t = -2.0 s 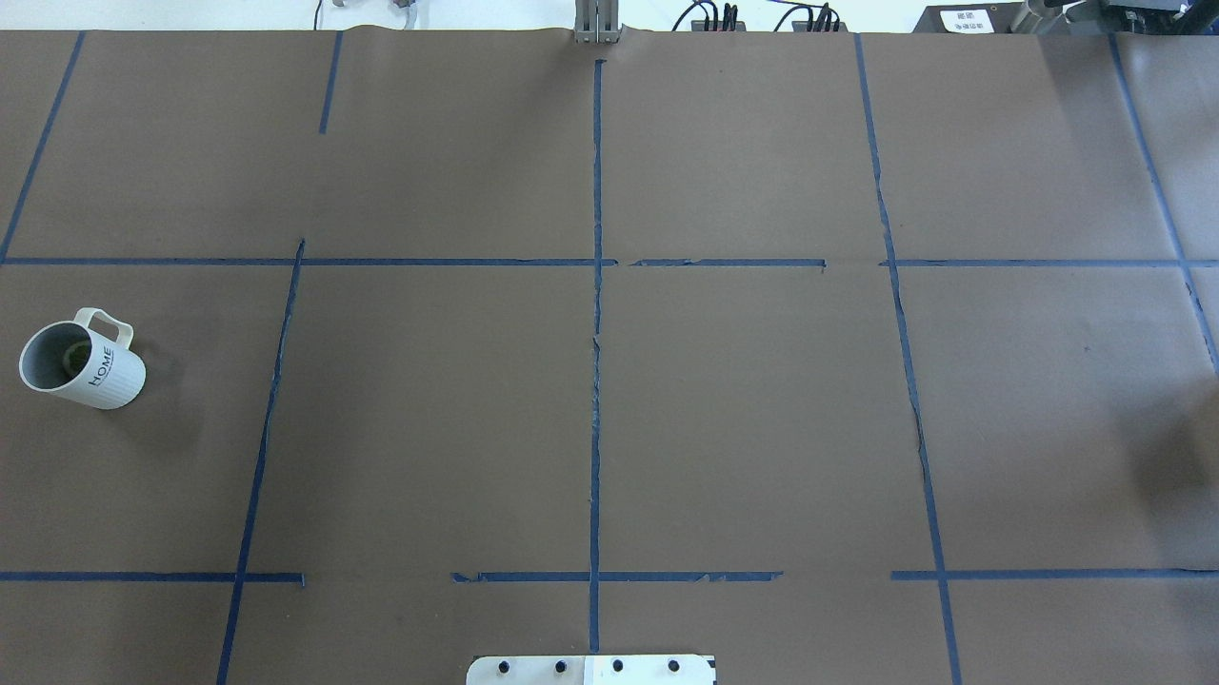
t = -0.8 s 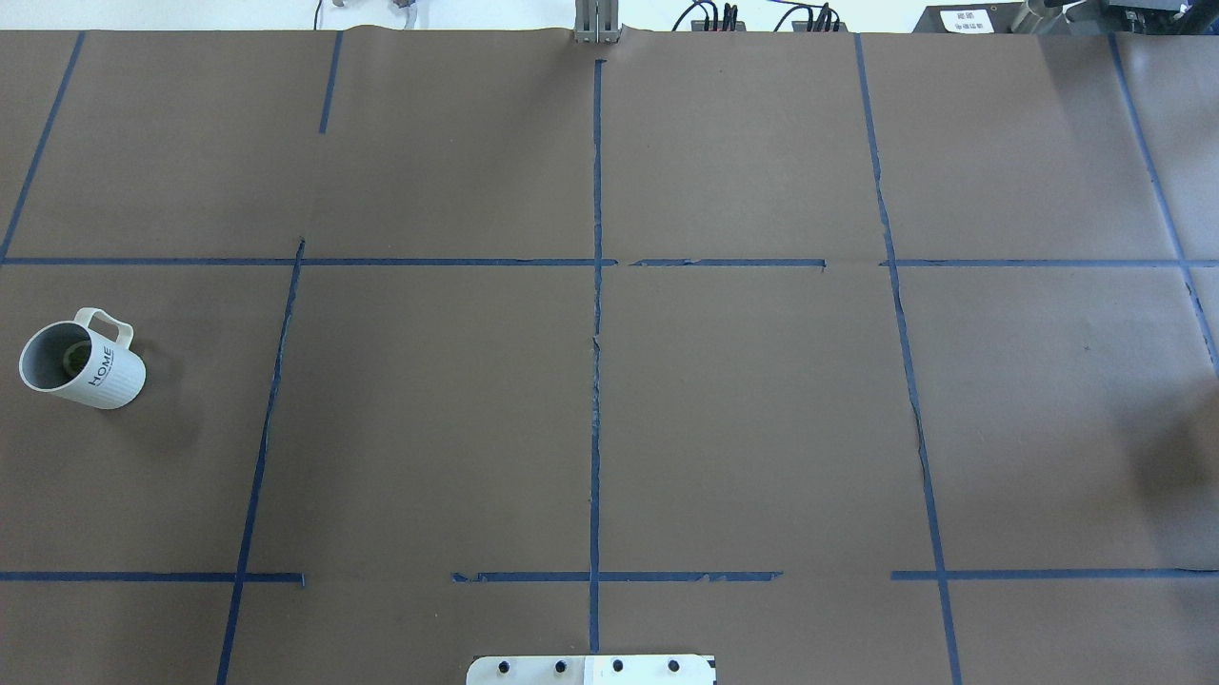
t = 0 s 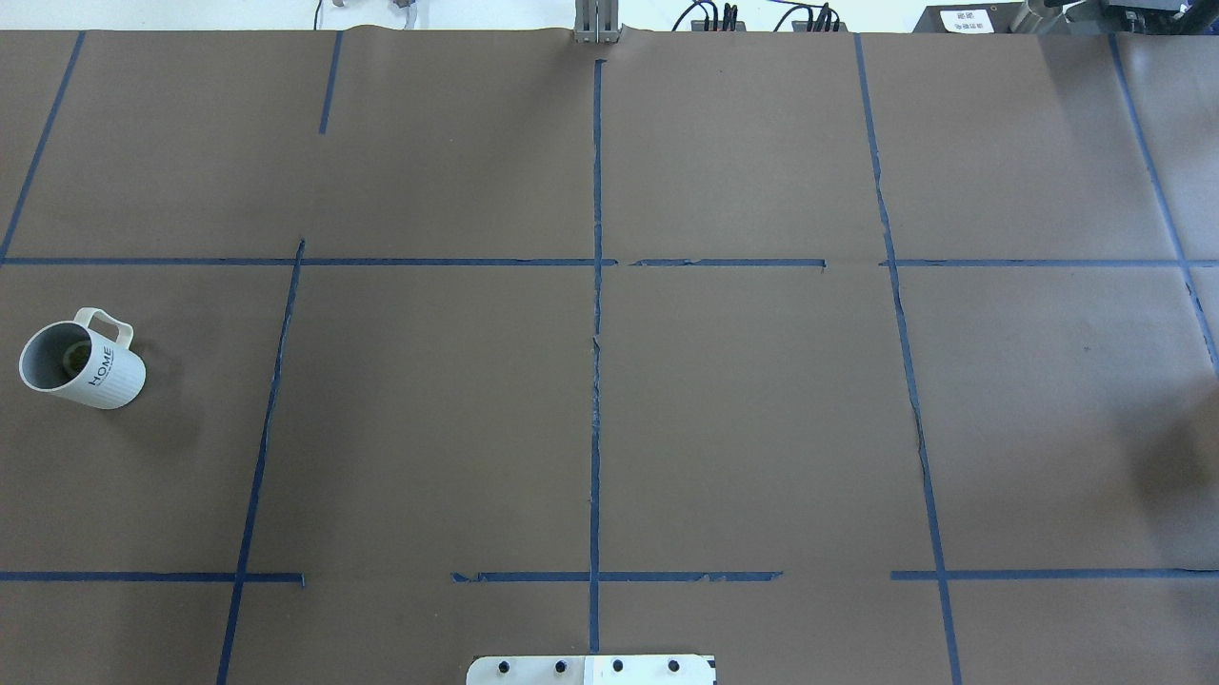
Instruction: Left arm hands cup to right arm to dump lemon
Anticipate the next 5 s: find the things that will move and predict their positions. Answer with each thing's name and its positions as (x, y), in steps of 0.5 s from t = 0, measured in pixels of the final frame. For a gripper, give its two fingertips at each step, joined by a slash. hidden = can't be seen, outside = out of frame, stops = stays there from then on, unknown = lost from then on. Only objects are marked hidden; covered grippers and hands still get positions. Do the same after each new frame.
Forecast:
white mug: (84, 363) (84, 363) (84, 363) (84, 363) (100, 357) (119, 351) (257, 301) (404, 249) (496, 255) (561, 290) (627, 324)
yellow-green lemon: (76, 358) (76, 358) (76, 358) (76, 358) (93, 352) (111, 345) (247, 296) (391, 243) (483, 250) (550, 285) (617, 320)
robot's left gripper: outside outside outside outside/(47, 363) (6, 362)/(74, 369) (70, 351)/(81, 352) (197, 258)/(200, 258) (367, 229)/(370, 228) (469, 265)/(473, 264) (551, 306)/(555, 305) (590, 329)/(594, 328)
robot's right gripper: outside outside outside (1204, 307)/outside (1122, 296)/(1190, 296) (987, 296)/(1054, 293) (786, 308)/(855, 302) (652, 359)/(728, 339) (610, 375)/(692, 342) (601, 370)/(683, 338) (597, 373)/(679, 341)

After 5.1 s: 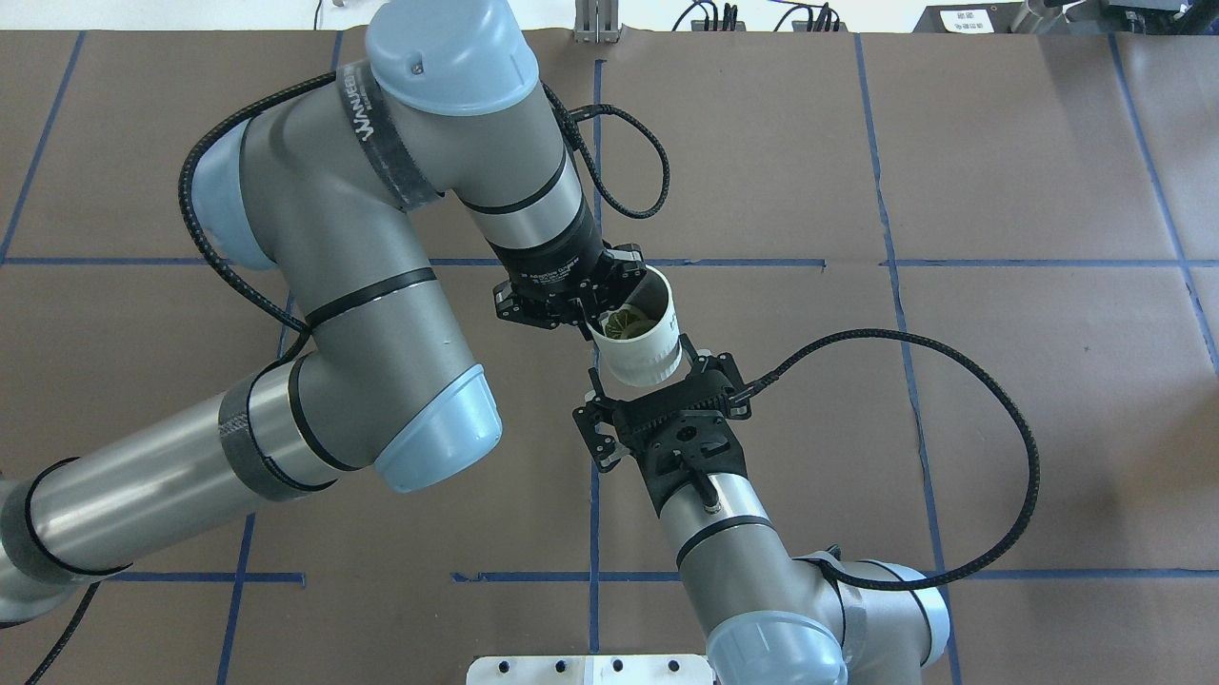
white mug: (636, 329) (639, 333) (641, 336) (643, 339) (644, 342) (646, 344) (647, 351) (747, 341) (900, 323) (1050, 297) (1130, 272)
yellow-green lemon: (627, 325) (628, 330) (630, 334) (633, 339) (636, 344) (640, 350) (646, 356) (738, 350) hidden hidden hidden
robot's left gripper: (592, 331)/(596, 330) (596, 335)/(600, 334) (598, 342)/(602, 341) (599, 349)/(603, 348) (603, 358)/(606, 357) (604, 361)/(610, 360) (568, 354)/(632, 336) (531, 334)/(627, 305) (528, 334)/(622, 305) stops
robot's right gripper: (597, 373)/(679, 341) (598, 373)/(680, 340) (600, 372)/(681, 338) (601, 370)/(681, 335) (605, 365)/(685, 331) (608, 361)/(680, 331) (609, 369)/(681, 339) (695, 354)/(769, 336) (863, 332)/(929, 322) (1004, 306)/(1064, 296) (1144, 294)/(1197, 288)

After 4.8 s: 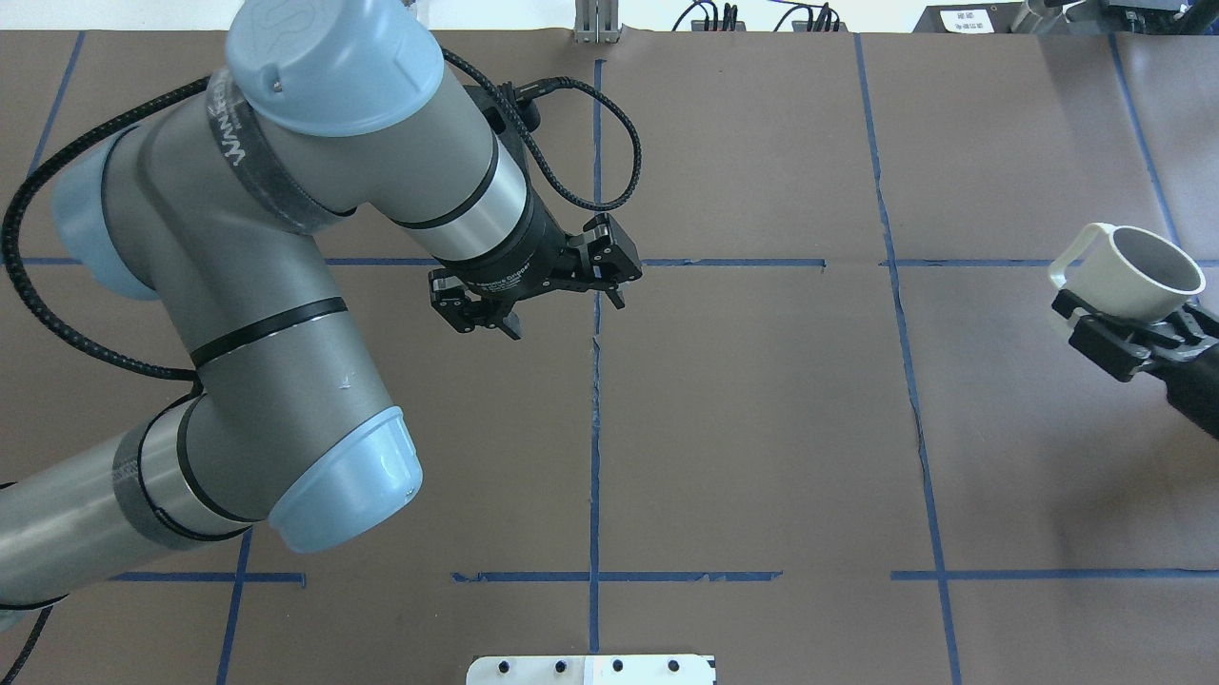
white mug: (1130, 272) hidden hidden hidden hidden hidden hidden hidden hidden hidden (1090, 127)
robot's left gripper: (522, 329)/(616, 300) (522, 328)/(616, 300) (522, 329)/(616, 300) (522, 328)/(616, 299) (518, 328)/(613, 299) (511, 330)/(607, 301) (499, 333)/(594, 305) (497, 331)/(591, 302) (496, 329)/(590, 300) (491, 318)/(584, 287) (490, 297)/(583, 265)
robot's right gripper: (1085, 292)/(1143, 284) outside outside outside outside outside outside outside outside outside/(1203, 134) (1106, 75)/(1067, 146)

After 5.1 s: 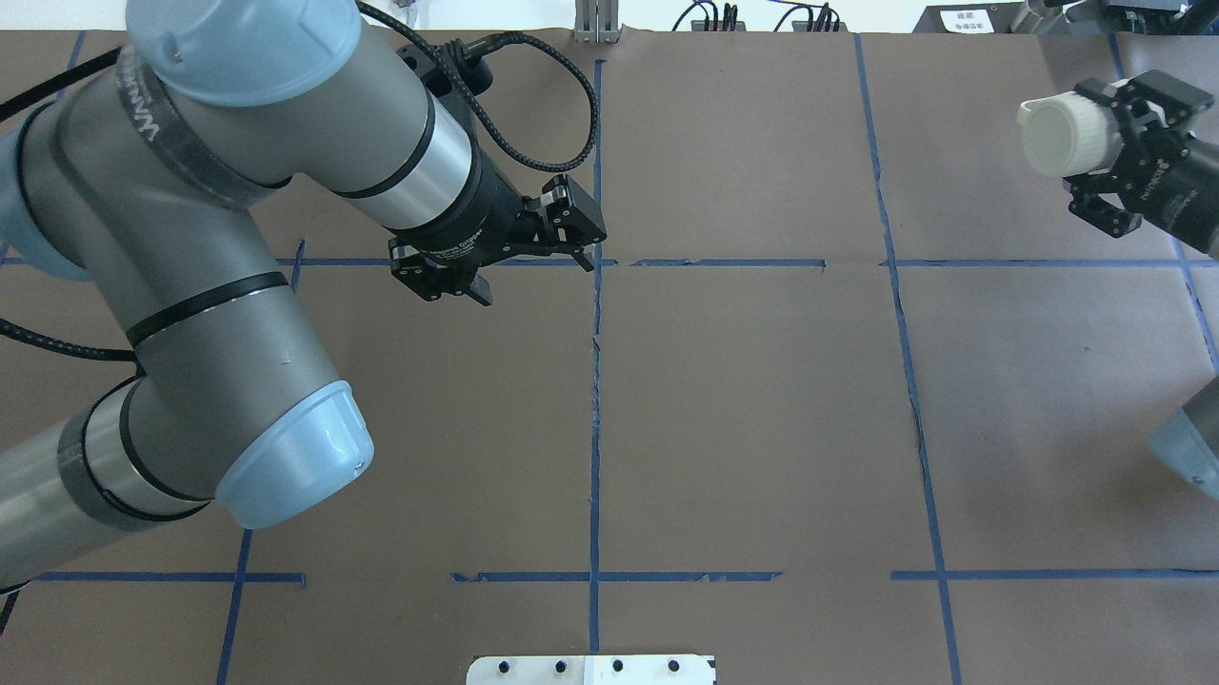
white mug: (1069, 135) (959, 145) (785, 199) (742, 222) (698, 246) (655, 270) (654, 267) stops
robot's left gripper: (492, 294)/(585, 262) (526, 256)/(617, 223) (575, 227)/(666, 191) (596, 243)/(686, 208) (583, 258)/(664, 227) (577, 267)/(652, 238) (592, 285)/(661, 260) (597, 294)/(650, 275) (607, 293)/(631, 284) (616, 290)/(624, 287) (613, 273)/(617, 271)
robot's right gripper: (1082, 81)/(1053, 149) (911, 132)/(941, 163) (724, 222)/(788, 216) (629, 286)/(702, 266) (624, 293)/(696, 266) (621, 288)/(694, 261) (619, 273)/(693, 246) (622, 268)/(696, 241) (621, 273)/(695, 246) (616, 289)/(699, 258) (622, 318)/(703, 286)

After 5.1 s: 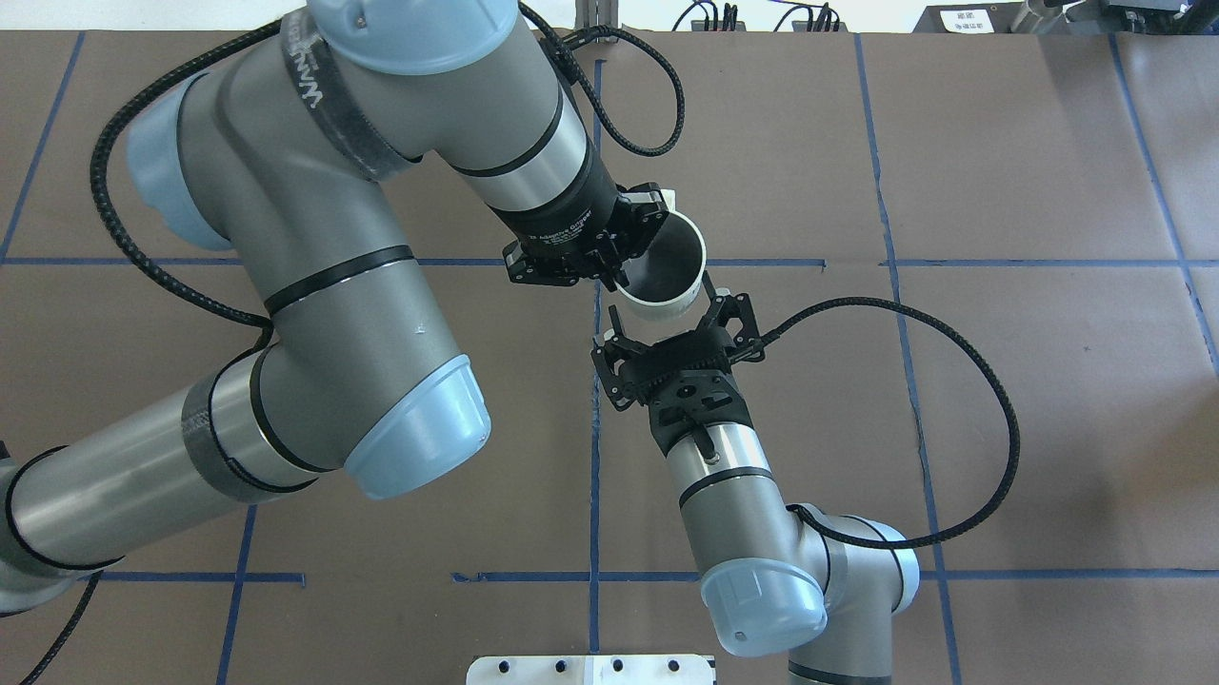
white mug: (659, 261) (570, 236) (404, 284) (224, 304) (110, 330) (101, 336) (108, 325) stops
robot's left gripper: (610, 266)/(615, 264) (540, 228)/(544, 226) (354, 295)/(358, 295) (155, 300)/(159, 301) (48, 331)/(52, 332) (48, 340)/(51, 340) (56, 337)/(62, 336) (10, 343)/(70, 329) outside outside outside
robot's right gripper: (624, 324)/(705, 292) (630, 345)/(709, 313) (665, 300)/(741, 267) (749, 233)/(820, 198) (889, 161)/(955, 133) (1005, 148)/(1070, 126) (1028, 155)/(1092, 133) (1062, 155)/(1125, 137) (1163, 192)/outside outside outside

